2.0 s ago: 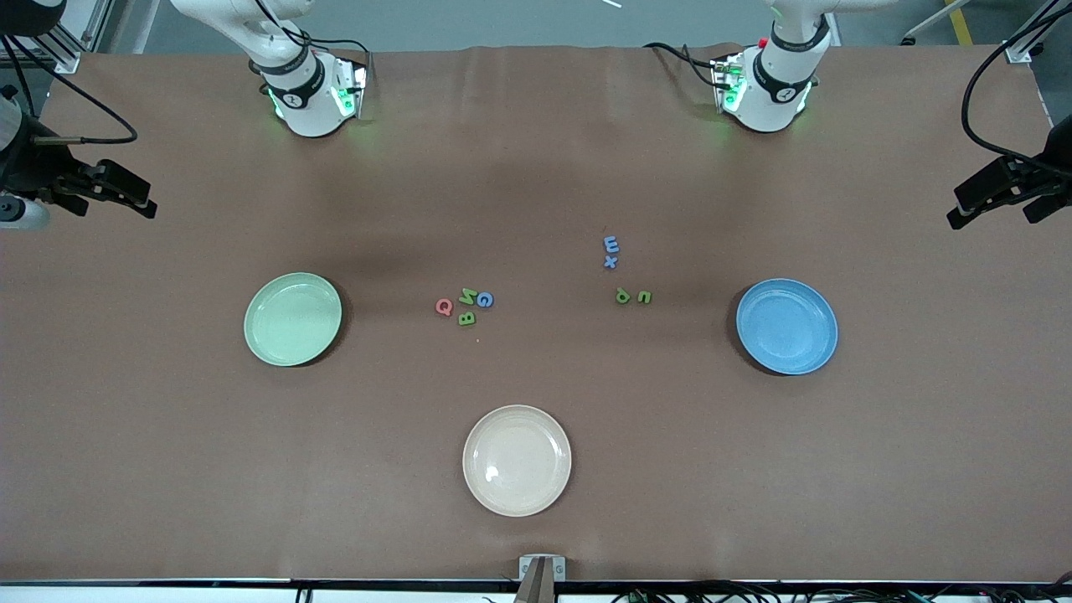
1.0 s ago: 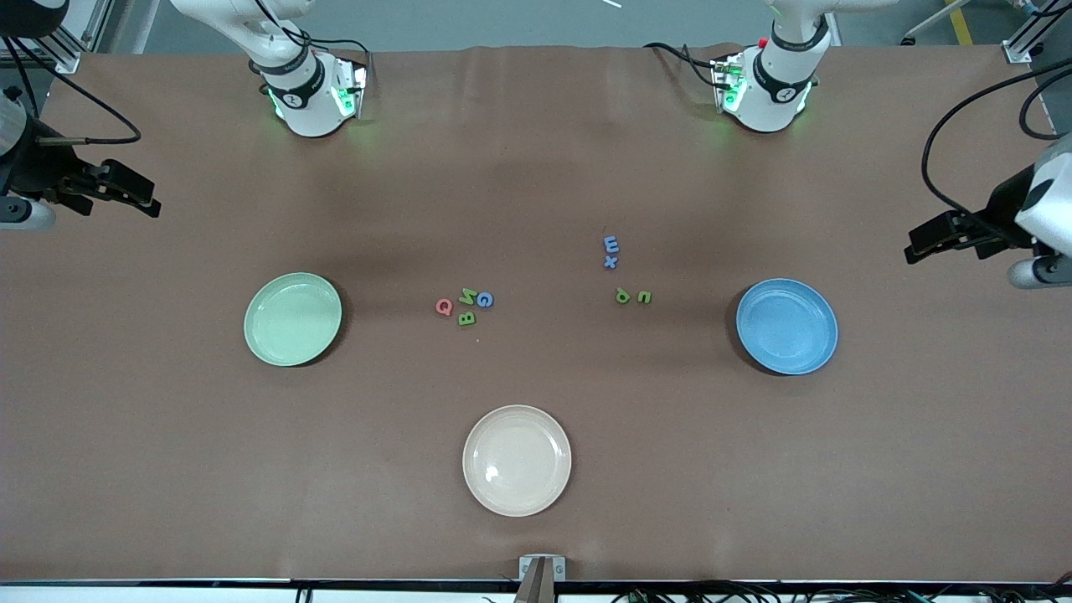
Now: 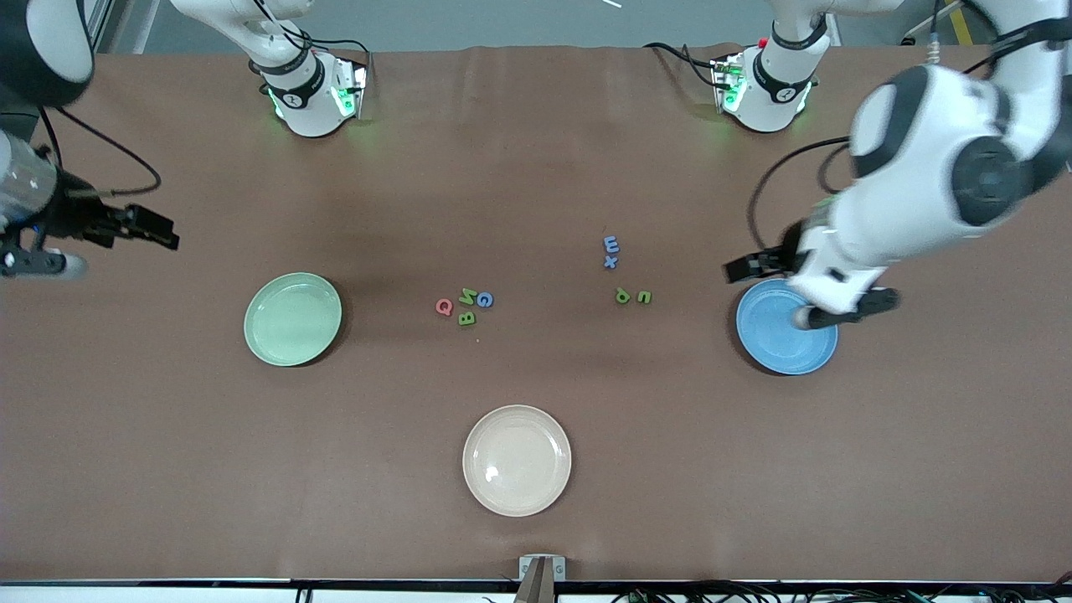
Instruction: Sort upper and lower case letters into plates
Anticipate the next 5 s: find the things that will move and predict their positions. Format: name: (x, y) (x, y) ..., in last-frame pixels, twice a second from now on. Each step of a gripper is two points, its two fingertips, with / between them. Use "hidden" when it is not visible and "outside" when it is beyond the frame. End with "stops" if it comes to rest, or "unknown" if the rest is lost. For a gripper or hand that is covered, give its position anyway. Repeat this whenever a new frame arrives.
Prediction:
robot's left gripper: (730, 277)/(782, 264) (633, 267)/(679, 251) (597, 263)/(638, 244) (594, 264)/(632, 247) (589, 258)/(626, 243) (590, 254)/(622, 241) (595, 253)/(618, 244) (598, 252)/(611, 247) (597, 253)/(609, 248) (653, 262)/(667, 260) (749, 302)/(764, 302)
robot's right gripper: (115, 241)/(174, 243) (185, 296)/(237, 304) (317, 308)/(362, 319) (369, 323)/(410, 333) (405, 317)/(445, 329) (402, 318)/(442, 330) (407, 311)/(446, 322) (420, 303)/(459, 313) (425, 304)/(457, 312) (430, 305)/(453, 312) (413, 310)/(429, 314)

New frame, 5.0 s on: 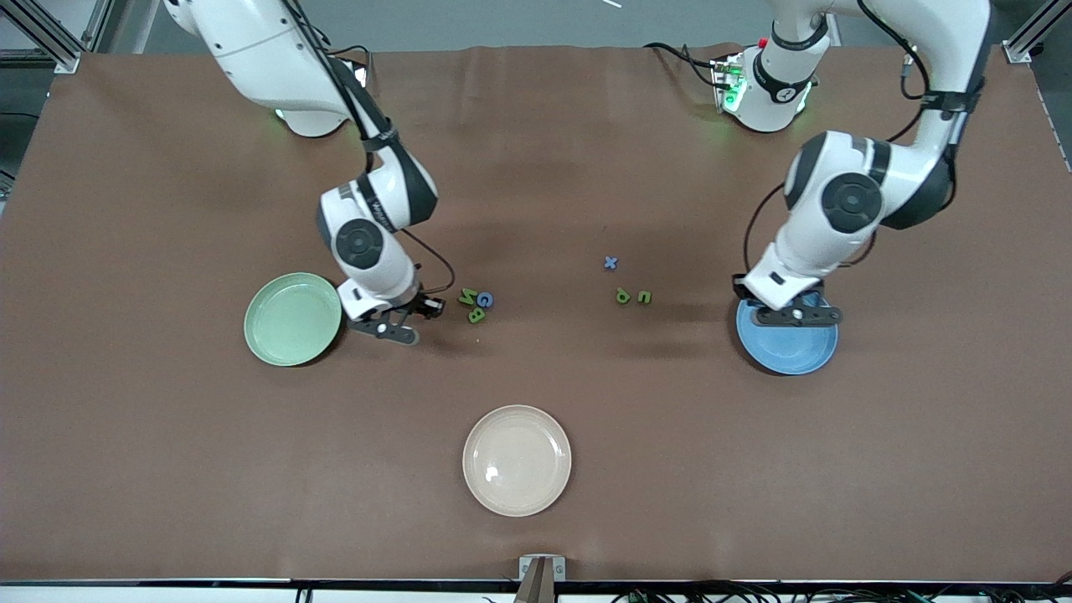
green capital B: (476, 315) (476, 315) (476, 315) (476, 315) (476, 315) hidden hidden (476, 315) (437, 323) (393, 332) (309, 328)
robot's left gripper: (752, 303)/(767, 303) (794, 334)/(809, 335) (798, 333)/(813, 333) (797, 331)/(810, 331) (796, 330)/(810, 330) (779, 334)/(815, 336) (724, 327)/(771, 335) (674, 314)/(719, 322) (623, 307)/(666, 313) (625, 302)/(665, 307) (636, 295)/(674, 300)
robot's right gripper: (411, 310)/(426, 314) (306, 318)/(323, 319) (287, 308)/(303, 310) (276, 304)/(309, 307) (353, 303)/(393, 313) (428, 311)/(468, 323) (447, 313)/(486, 322) (458, 311)/(489, 316) (465, 315)/(481, 317) (420, 325)/(436, 327) (305, 326)/(322, 324)

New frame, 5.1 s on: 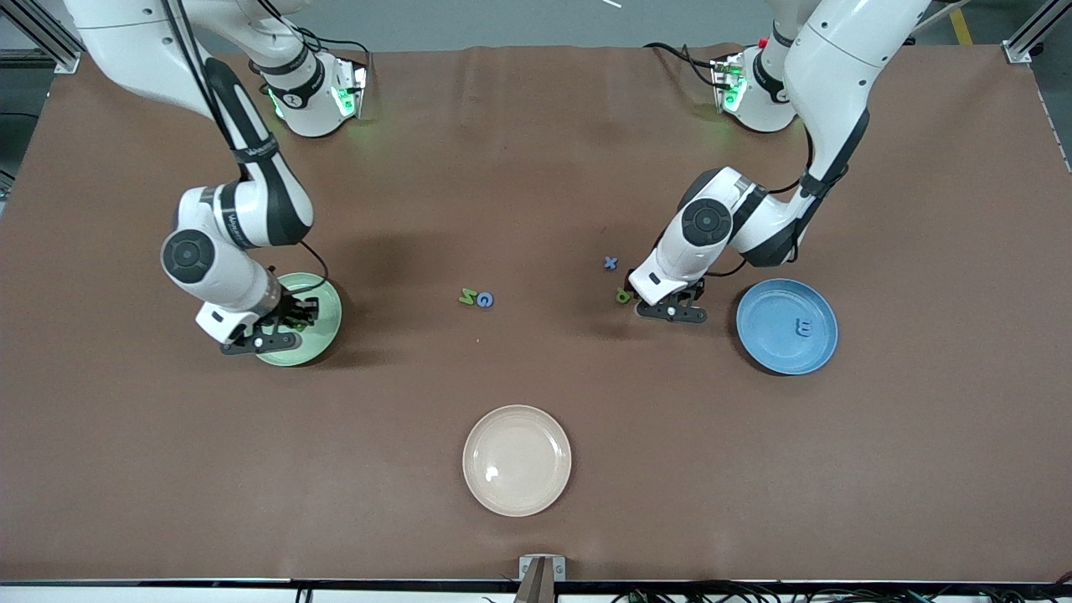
robot's left gripper: (636, 295)/(673, 299) (635, 294)/(672, 298) (636, 298)/(664, 302) (641, 301)/(653, 303) (644, 302)/(656, 303) (699, 303)/(712, 304) (761, 303)/(774, 305) (784, 304)/(796, 307) (777, 305)/(788, 307) (775, 306)/(790, 309) (762, 302)/(808, 311)
robot's right gripper: (294, 324)/(311, 322) (271, 315)/(288, 313) (259, 316)/(297, 311) (335, 303)/(377, 309) (394, 298)/(434, 310) (419, 302)/(457, 316) (442, 291)/(479, 304) (438, 297)/(476, 311) (432, 302)/(470, 314) (435, 299)/(473, 312) (445, 288)/(483, 301)

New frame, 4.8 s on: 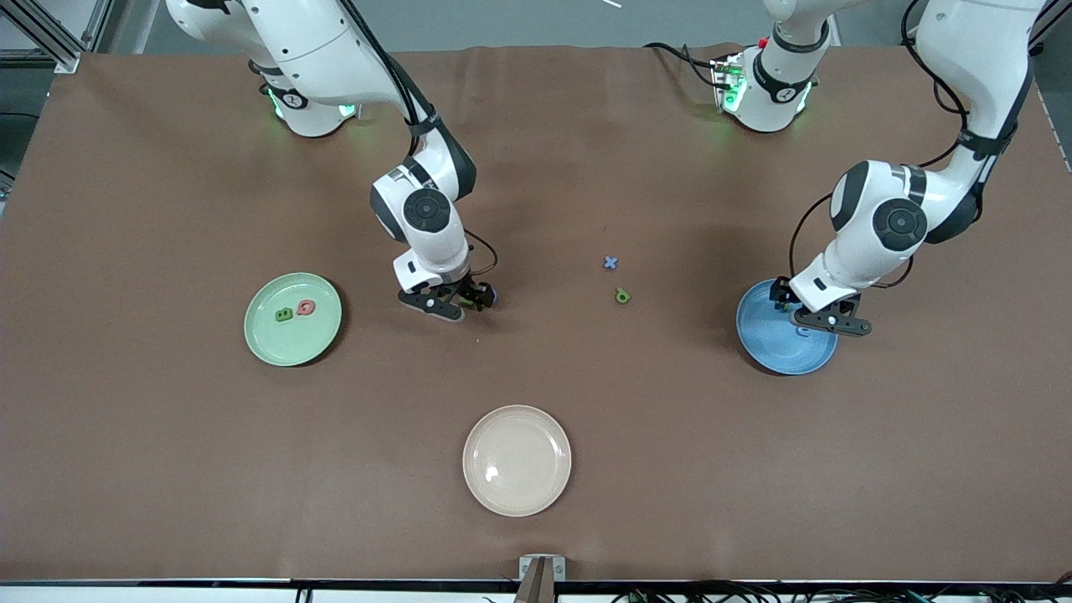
green letter N: (462, 301) (465, 297) (442, 308) (397, 313) (353, 317) (320, 320) stops
robot's left gripper: (778, 306)/(814, 313) (709, 301)/(756, 305) (623, 303)/(666, 295) (617, 315)/(652, 294) (613, 316)/(640, 287) (611, 313)/(634, 285) (610, 308)/(629, 286) (608, 306)/(624, 288) (610, 306)/(624, 291) (615, 304)/(623, 296) (634, 308)/(644, 300)
robot's right gripper: (441, 293)/(480, 306) (450, 289)/(479, 298) (436, 304)/(451, 309) (339, 321)/(355, 323) (303, 314)/(319, 315) (308, 315)/(325, 315) (314, 313)/(353, 317) (407, 293)/(449, 302) (451, 290)/(490, 300) (464, 288)/(501, 299) (470, 287)/(503, 296)

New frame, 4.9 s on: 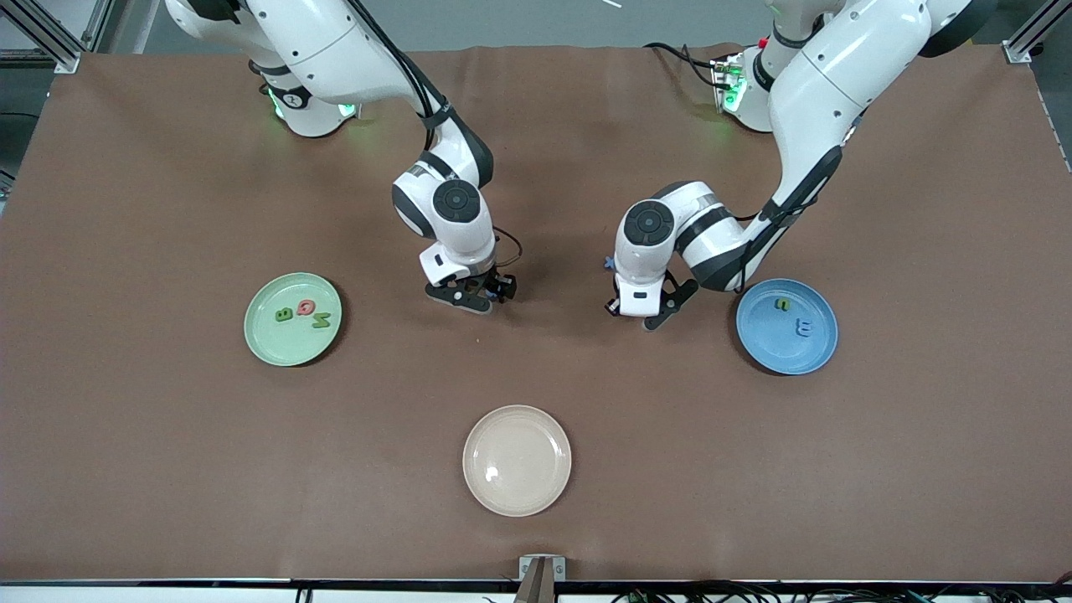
robot's left gripper: (626, 308)/(635, 300) (663, 309)/(675, 302) (721, 306)/(734, 303) (743, 310)/(757, 310) (763, 328)/(777, 328) (772, 334)/(785, 336) (776, 338)/(789, 339) (764, 338)/(796, 341) (703, 308)/(750, 312) (634, 263)/(680, 265) (597, 266)/(640, 267)
robot's right gripper: (467, 288)/(501, 298) (480, 287)/(502, 293) (473, 297)/(487, 301) (356, 330)/(372, 332) (274, 334)/(291, 334) (285, 337)/(300, 337) (269, 334)/(305, 334) (203, 294)/(255, 296) (141, 261)/(198, 269) (113, 257)/(174, 265) (109, 261)/(171, 268)

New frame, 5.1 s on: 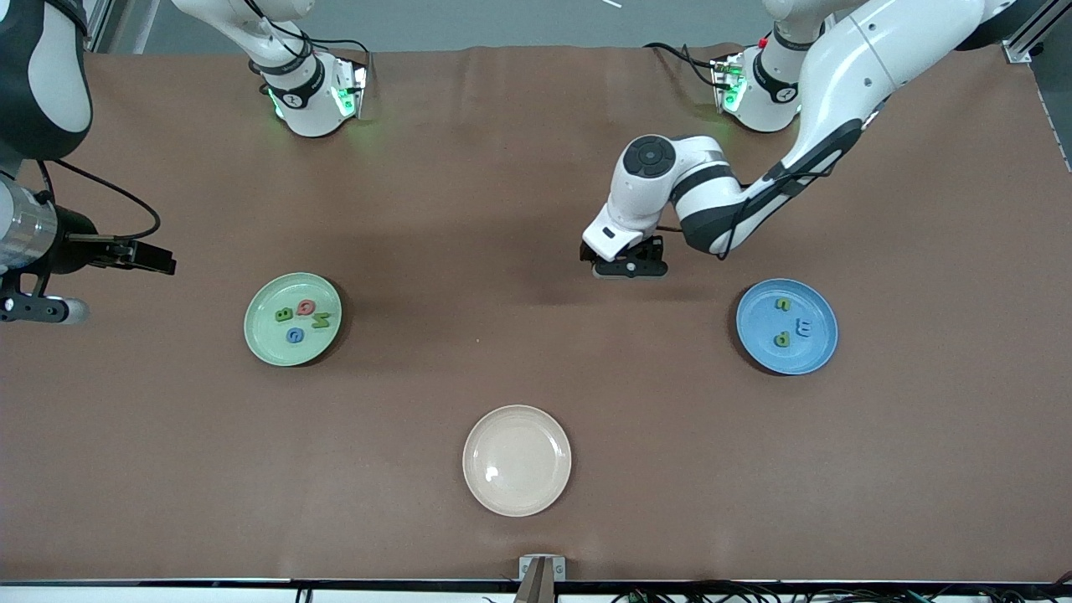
robot's left gripper: (594, 266)/(637, 266) (594, 265)/(636, 265) (589, 264)/(630, 264) (589, 263)/(627, 263) (596, 265)/(612, 265) (603, 270)/(614, 270) (647, 276)/(660, 277) (746, 285)/(760, 287) (761, 299)/(775, 302) (768, 311)/(781, 314) (757, 319)/(769, 322)
robot's right gripper: (109, 261)/(171, 267) (106, 261)/(169, 265) (99, 231)/(163, 236) (104, 212)/(168, 216) (100, 201)/(164, 205) (88, 191)/(155, 195) (98, 199)/(161, 201) (91, 216)/(155, 216) (83, 216)/(147, 217) stops

